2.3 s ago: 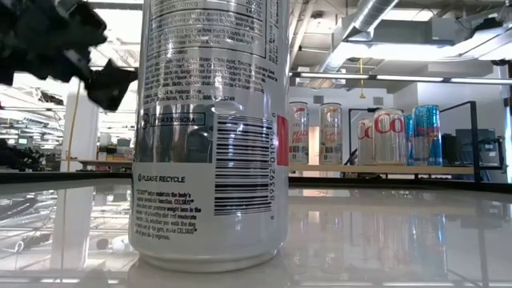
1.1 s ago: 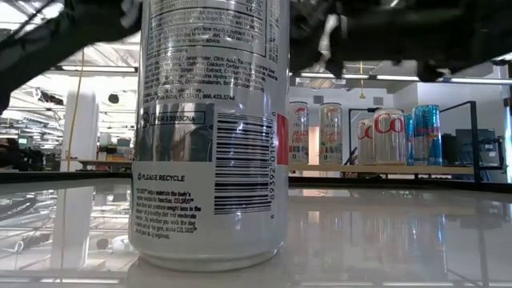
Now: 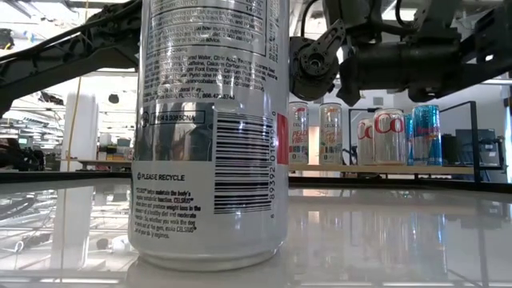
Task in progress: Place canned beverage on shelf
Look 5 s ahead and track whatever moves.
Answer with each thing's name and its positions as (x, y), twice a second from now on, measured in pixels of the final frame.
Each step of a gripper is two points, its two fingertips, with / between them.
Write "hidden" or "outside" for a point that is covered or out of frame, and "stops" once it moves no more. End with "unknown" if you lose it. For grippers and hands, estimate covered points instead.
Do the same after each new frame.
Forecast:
robot's left gripper: outside (483, 128)/outside (370, 89)/(378, 94) (263, 19)/(265, 16) (214, 19)/(212, 13) (218, 23)/(216, 17) (223, 19)/(222, 14) (224, 30)/(223, 26) (224, 27)/(224, 22) (225, 22)/(225, 16) (225, 23)/(225, 17)

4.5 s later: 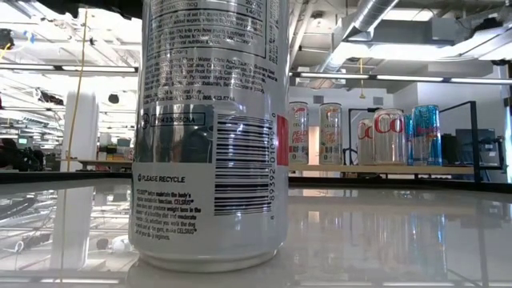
robot's left gripper: (225, 22)/(225, 16) (225, 23)/(225, 17) (225, 22)/(225, 17) (225, 23)/(225, 17) (225, 24)/(225, 19) (225, 26)/(224, 21) (225, 26)/(224, 21) (225, 26)/(224, 21) (225, 26)/(224, 21) (225, 28)/(225, 23) (224, 32)/(224, 28)
robot's right gripper: outside outside outside outside outside outside outside outside outside outside (396, 61)/(404, 67)

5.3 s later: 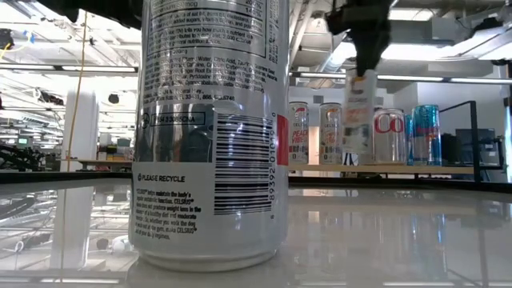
Celsius Tropical Vibe can: (358, 112) (349, 125) stops
robot's left gripper: (222, 40)/(222, 36) (220, 49)/(218, 46) stops
robot's right gripper: (364, 76)/(369, 79) (354, 93)/(354, 95) (350, 95)/(349, 99) stops

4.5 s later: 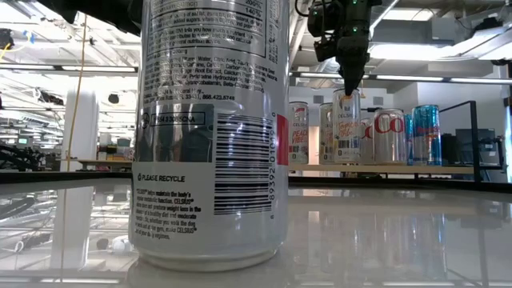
robot's left gripper: (219, 51)/(218, 47) (219, 51)/(218, 47) (219, 51)/(218, 47) (218, 53)/(217, 49) (219, 52)/(218, 47) outside outside outside outside outside outside
robot's right gripper: (350, 95)/(350, 100) (349, 94)/(350, 100) (348, 94)/(349, 100) (356, 94)/(356, 100) (366, 76)/(368, 83) (372, 13)/(371, 29) (381, 12)/(379, 16) (370, 70)/(374, 75) (371, 81)/(373, 79) (363, 86)/(367, 84) (363, 86)/(367, 84)

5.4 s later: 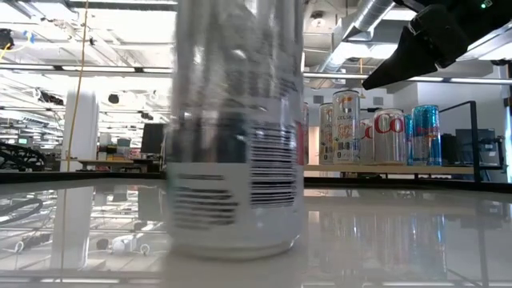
Celsius Peach Vibe can: (237, 126) (193, 101) (180, 102) (186, 122) (191, 138) (189, 138) stops
robot's left gripper: outside (223, 16)/(238, 0) (172, 68)/(194, 66) (181, 88)/(204, 87) (180, 107)/(204, 104) (179, 107)/(207, 106) (181, 104)/(206, 105) (180, 83)/(205, 79) (185, 63)/(178, 64) (192, 62)/(176, 62) (201, 77)/(186, 71)

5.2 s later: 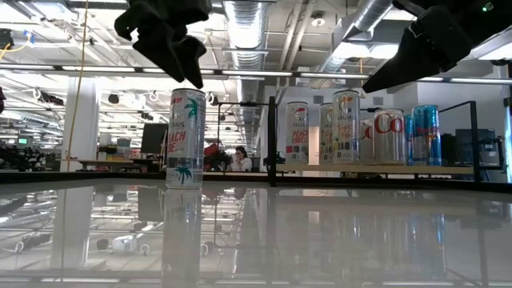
robot's left gripper: (202, 88)/(185, 82) (205, 92)/(187, 89) (201, 95)/(185, 93) (205, 107)/(188, 105) (201, 108)/(191, 105) (196, 105)/(204, 100) (196, 104)/(204, 99) (194, 104)/(204, 99) (199, 103)/(206, 97) (211, 86)/(209, 78) (202, 90)/(198, 88)

